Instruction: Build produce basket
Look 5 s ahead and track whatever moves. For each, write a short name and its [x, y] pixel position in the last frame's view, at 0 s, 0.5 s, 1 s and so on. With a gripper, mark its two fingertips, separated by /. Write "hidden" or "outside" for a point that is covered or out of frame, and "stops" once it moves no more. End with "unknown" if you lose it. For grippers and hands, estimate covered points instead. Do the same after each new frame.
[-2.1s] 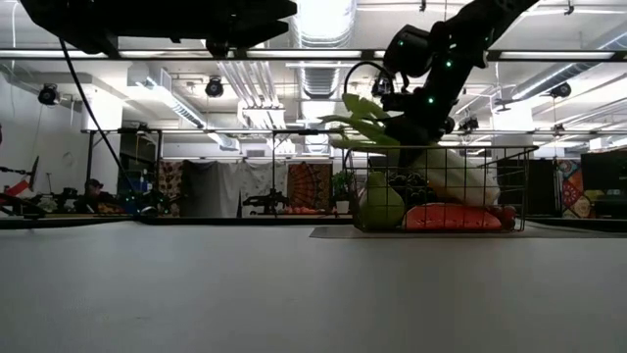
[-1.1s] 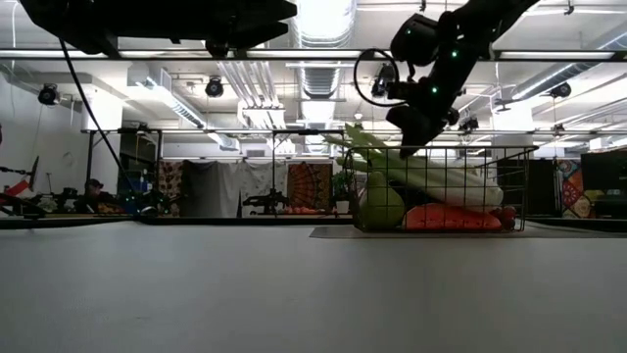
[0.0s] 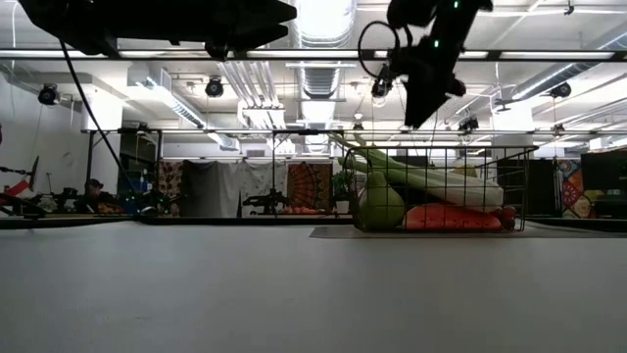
yellow banana: hidden hidden hidden hidden hidden hidden [609, 132] [520, 97] [404, 62] [415, 120] [427, 177]
robot's right gripper: [408, 125]/[413, 126] [425, 74]/[431, 86] [599, 67]/[586, 94] outside outside outside outside [400, 13]/[402, 19] [392, 23]/[399, 23] [374, 100]/[381, 100] [366, 103]/[386, 104]

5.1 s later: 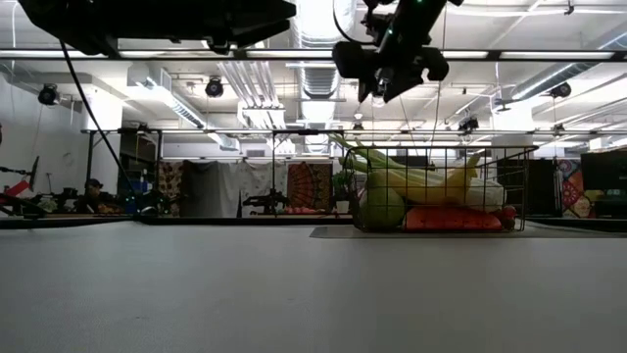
green grape bunch: hidden hidden hidden hidden hidden hidden hidden hidden [548, 147] [399, 46] [422, 90]
robot's left gripper: [288, 22]/[295, 10] [289, 31]/[294, 19] [289, 31]/[294, 19] [289, 30]/[294, 20] [288, 31]/[294, 22] [287, 34]/[294, 25] [287, 35]/[294, 27] [287, 37]/[294, 29] [287, 35]/[294, 31] [284, 19]/[290, 13] [277, 6]/outside
robot's right gripper: [363, 99]/[384, 100] [338, 85]/[355, 91] [417, 95]/[433, 110] [594, 145]/[625, 142] outside outside outside outside [563, 66]/[572, 118] [395, 27]/[412, 29] [380, 75]/[400, 75]

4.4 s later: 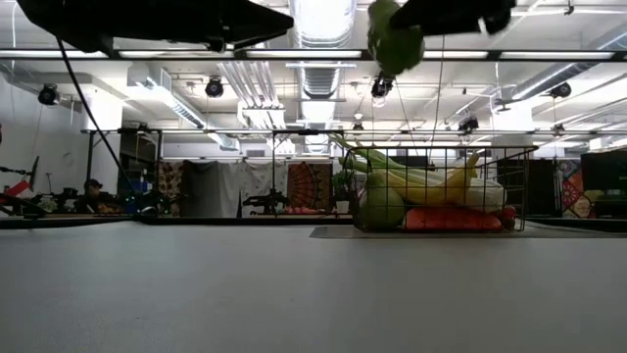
green grape bunch: [395, 37] [418, 81] [441, 126] [459, 140] [477, 155] [492, 167] stops
robot's left gripper: [286, 28]/[292, 23] [277, 5]/outside [277, 8]/[283, 2] [277, 8]/[283, 2] [278, 9]/[283, 2] outside outside [171, 44]/[159, 42] [148, 59]/[143, 57] [147, 65]/[143, 63] [147, 66]/[144, 64]
robot's right gripper: [397, 25]/[409, 35] [384, 71]/[405, 71] [426, 115]/[443, 115] [474, 130]/[490, 127] [479, 138]/[501, 133] [395, 84]/[407, 90] [394, 36]/[383, 40] [418, 53]/[411, 58] [464, 61]/[455, 65] [477, 51]/[471, 60] [472, 66]/[466, 77]

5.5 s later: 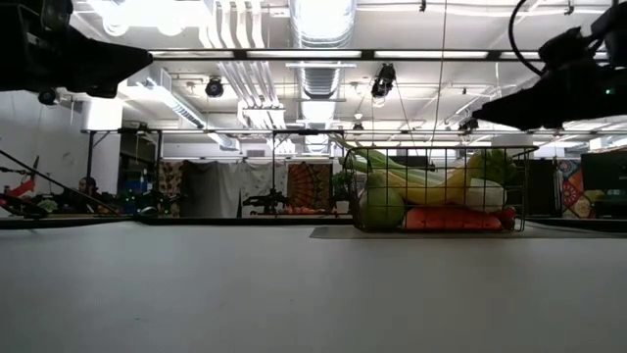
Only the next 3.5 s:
robot's right gripper: [486, 112]/[477, 118] [500, 107]/[480, 112] stops

